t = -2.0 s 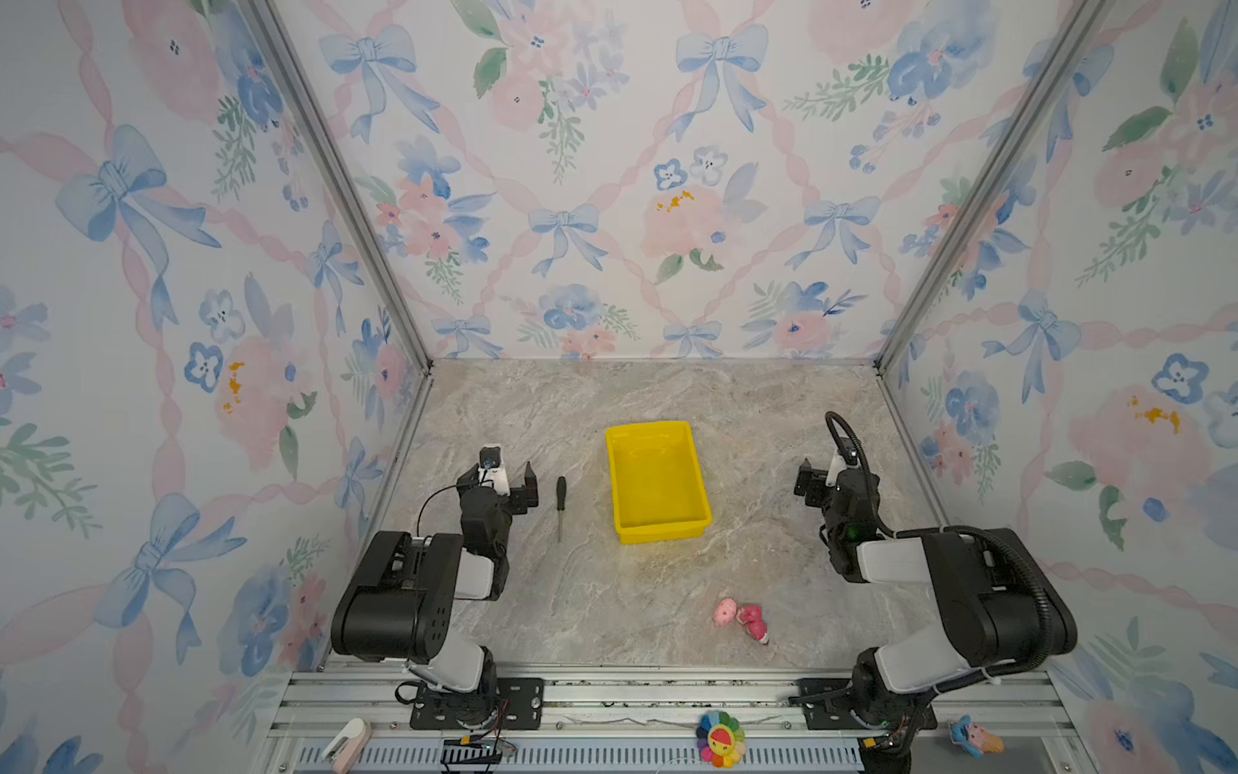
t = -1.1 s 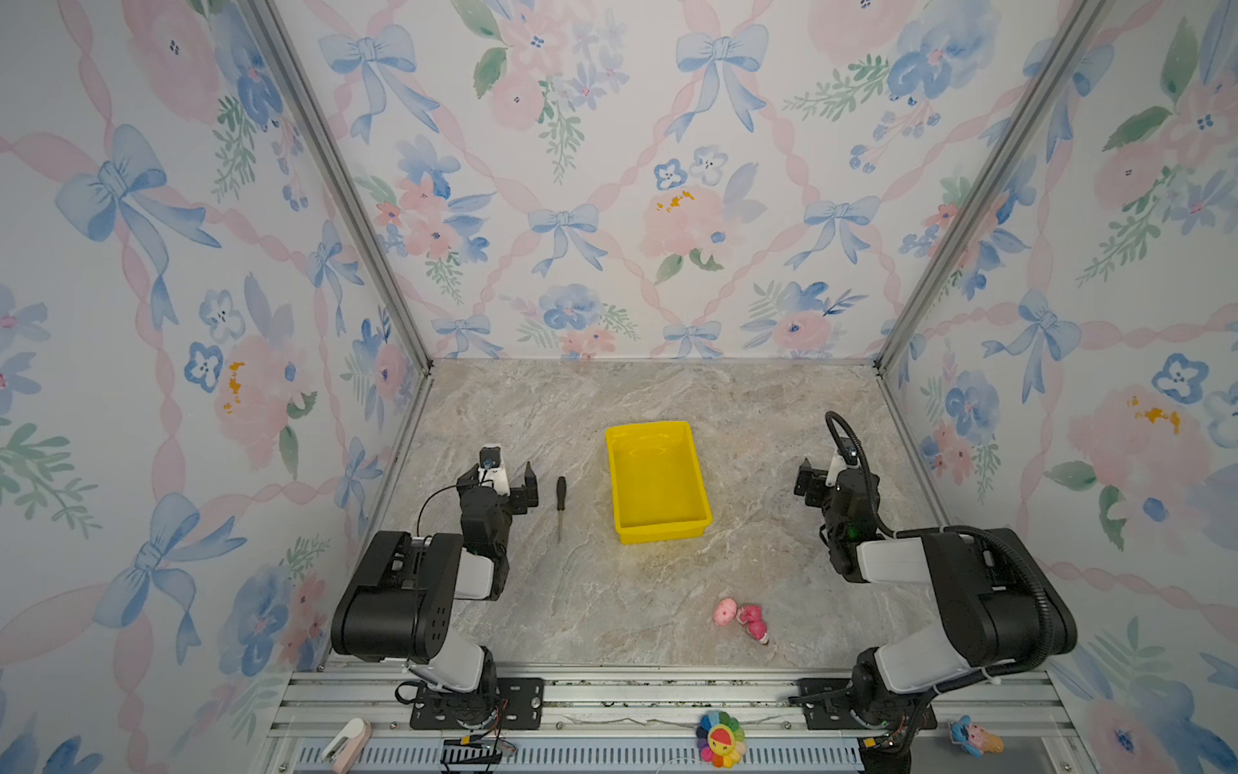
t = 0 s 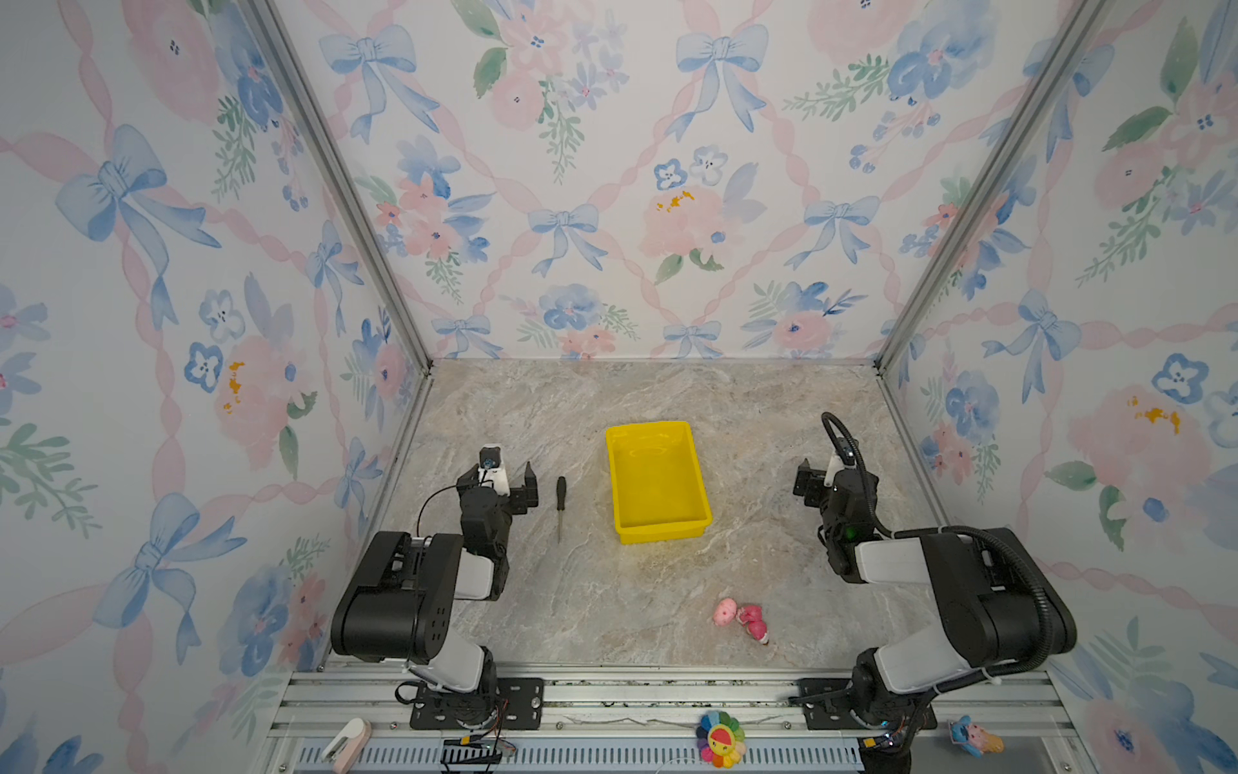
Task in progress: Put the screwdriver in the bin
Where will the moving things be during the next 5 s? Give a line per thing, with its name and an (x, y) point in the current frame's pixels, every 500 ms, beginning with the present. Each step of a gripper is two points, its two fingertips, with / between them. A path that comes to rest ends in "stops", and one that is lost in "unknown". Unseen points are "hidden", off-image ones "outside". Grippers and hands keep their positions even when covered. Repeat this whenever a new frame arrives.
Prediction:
black-handled screwdriver: (561, 503) (561, 503) (561, 503) (561, 503) (561, 503) (561, 503) (563, 505) (566, 500) (576, 463) (617, 455) (644, 466)
left gripper: (478, 462)/(528, 461) (474, 457)/(526, 455) (480, 430)/(531, 426) (530, 447)/(573, 443) (545, 472)/(584, 470) (553, 485)/(577, 485) (559, 488)/(569, 488) (560, 482)/(570, 482) (570, 446)/(582, 446) (611, 437)/(623, 437) (638, 449)/(648, 449)
right gripper: (805, 459)/(855, 459) (808, 440)/(860, 442) (810, 423)/(861, 428) (757, 434)/(804, 438) (720, 444)/(765, 446) (712, 447)/(757, 449) (710, 442)/(754, 444) (708, 436)/(753, 438) (711, 429)/(755, 431) (717, 427)/(761, 429) (724, 428)/(768, 431)

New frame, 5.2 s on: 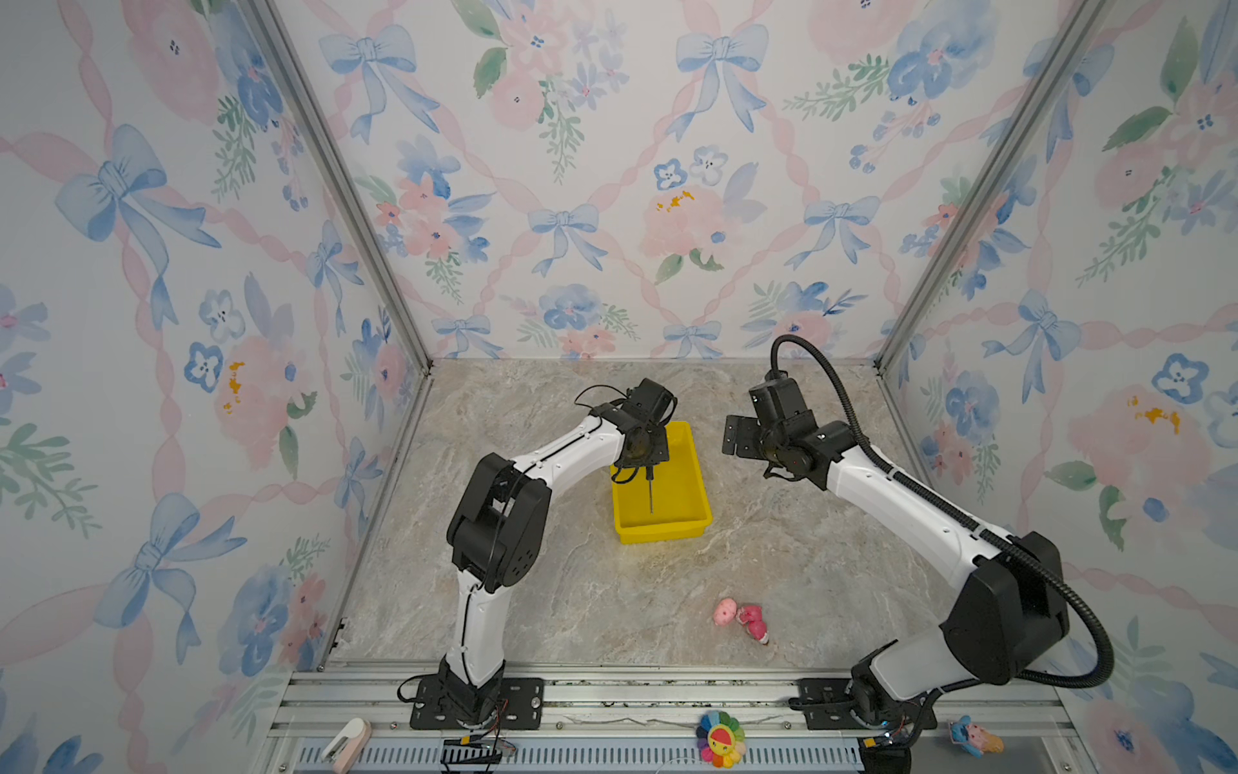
left gripper: (644, 462)/(654, 462) (641, 469)/(651, 469) (637, 471)/(655, 470) (632, 464)/(663, 461) (621, 443)/(662, 439) (576, 429)/(622, 425) (506, 450)/(556, 447) (474, 472)/(527, 469) (474, 475)/(525, 471) (477, 468)/(527, 465) (478, 464)/(528, 462)
right gripper: (727, 430)/(772, 433) (727, 430)/(772, 433) (730, 432)/(774, 436) (736, 430)/(781, 434) (749, 424)/(795, 430) (774, 430)/(823, 435) (790, 454)/(841, 458) (793, 474)/(845, 476) (800, 475)/(852, 477) (801, 467)/(852, 469) (800, 460)/(851, 462)

